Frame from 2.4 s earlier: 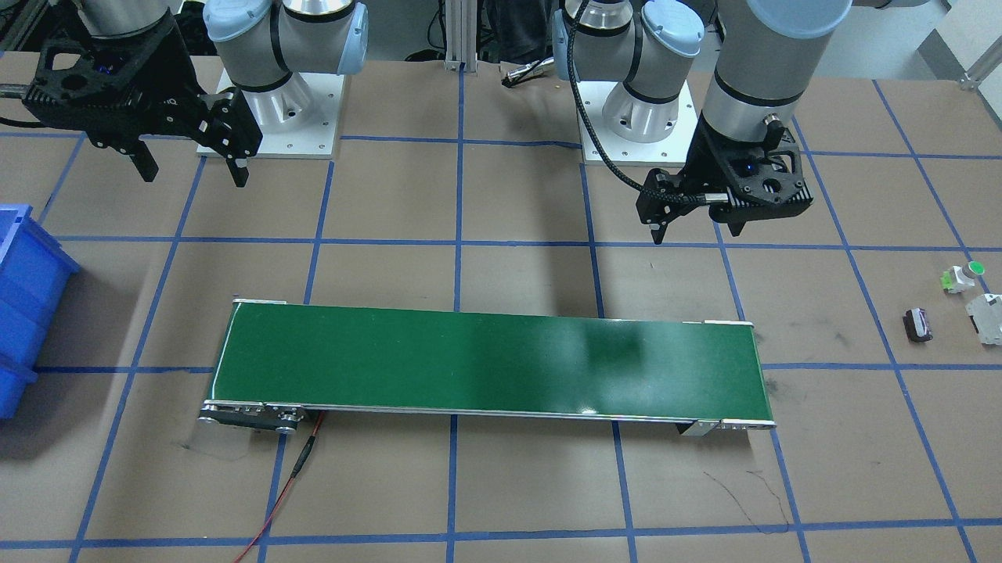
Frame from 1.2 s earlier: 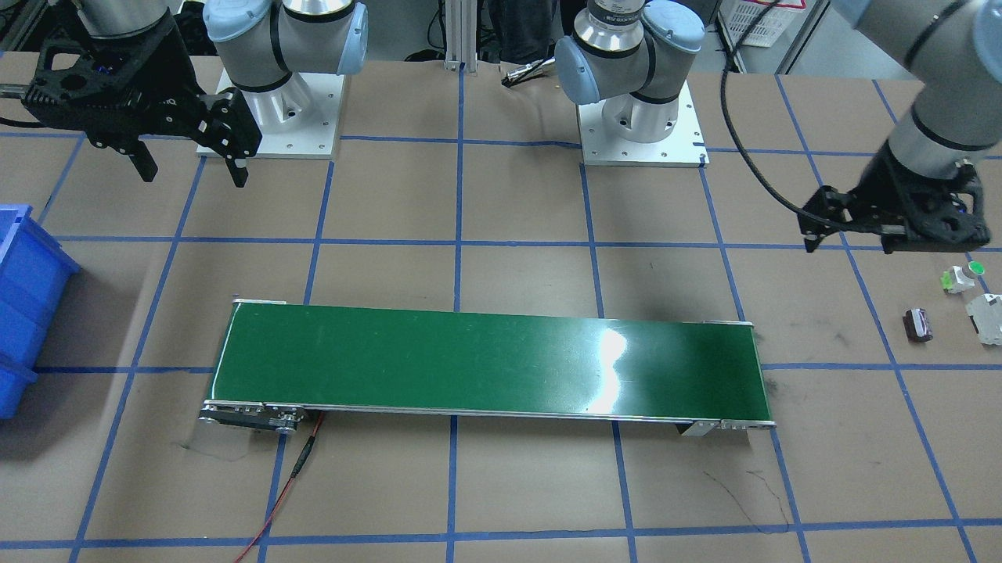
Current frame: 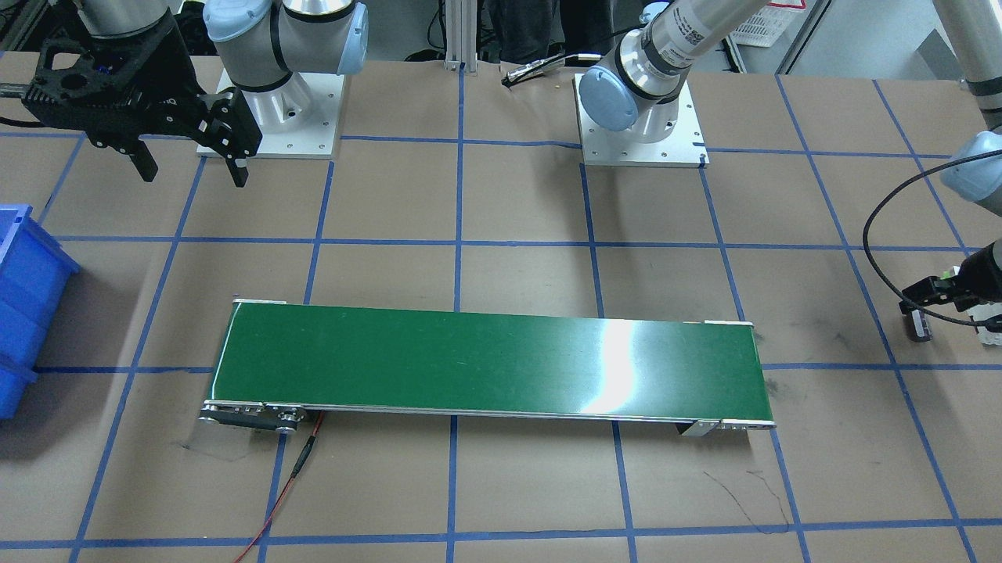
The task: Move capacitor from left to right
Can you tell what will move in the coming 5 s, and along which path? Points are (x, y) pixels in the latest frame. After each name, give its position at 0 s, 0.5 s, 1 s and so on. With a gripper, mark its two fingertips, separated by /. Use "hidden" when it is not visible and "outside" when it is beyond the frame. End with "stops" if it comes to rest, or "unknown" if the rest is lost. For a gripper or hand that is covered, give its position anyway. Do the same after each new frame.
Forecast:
black capacitor: (917, 324) (917, 324) (917, 324) (904, 330) (878, 343) (844, 356) (791, 372) (757, 380) (737, 382) (708, 382) (675, 382)
robot's left gripper: (954, 306)/(904, 309) (937, 316)/(890, 319) (920, 321)/(896, 322) (936, 320)/(917, 320) (931, 327)/(909, 327) (829, 353)/(806, 354) (780, 371)/(758, 371) (751, 378)/(730, 378) (744, 379)/(721, 378) (783, 353)/(721, 352) (771, 277)/(710, 282)

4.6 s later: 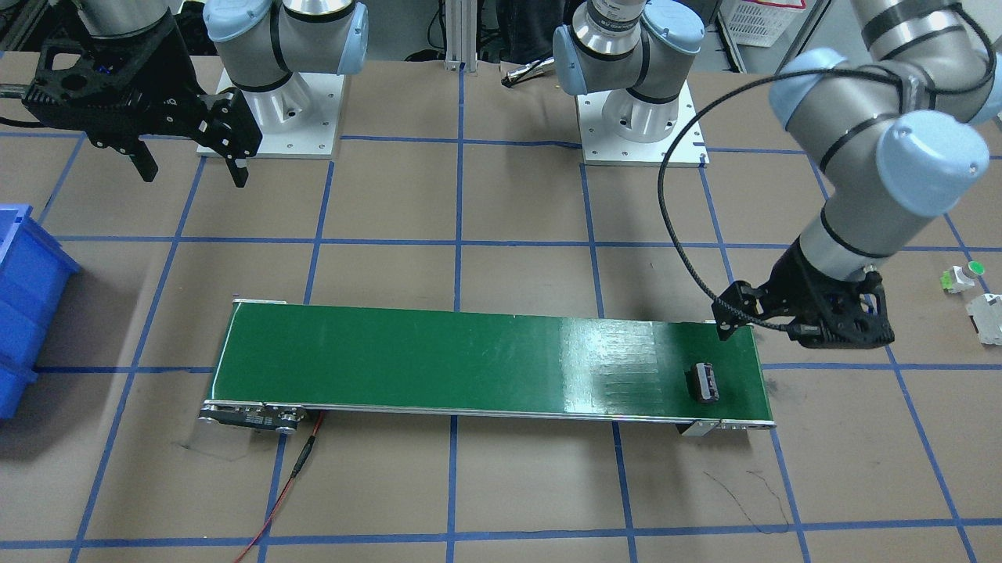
black capacitor: (703, 382) (670, 381) (646, 381) (622, 380) (593, 379) (562, 377) (531, 376) (499, 375) (468, 373) (438, 372) (418, 371)
robot's left gripper: (786, 337)/(722, 337) (771, 271)/(711, 277) (781, 259)/(722, 267) (769, 264)/(710, 270) (775, 263)/(715, 270) (779, 262)/(719, 269) (789, 258)/(728, 267) stops
robot's right gripper: (240, 183)/(156, 177) (240, 183)/(156, 177) (240, 183)/(156, 177) (240, 183)/(156, 177) (240, 183)/(156, 177) (246, 200)/(164, 195) (268, 283)/(195, 279) (283, 349)/(214, 346) (312, 355)/(249, 355) (329, 349)/(270, 351) (333, 348)/(275, 350)

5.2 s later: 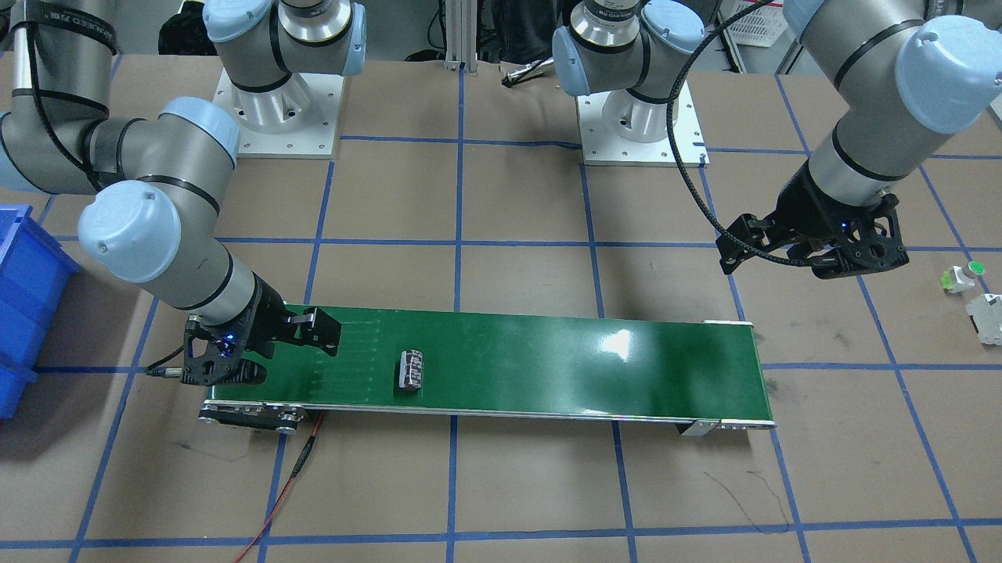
black capacitor: (410, 371) (368, 369) (336, 368) (312, 369) (250, 373) (188, 376) (144, 378) hidden hidden hidden hidden
robot's right gripper: (334, 349)/(276, 350) (330, 355)/(271, 356) (329, 364)/(271, 365) (317, 366)/(262, 366) (286, 370)/(258, 369) (210, 383)/(184, 382) (12, 368)/outside outside outside outside (65, 208)/outside

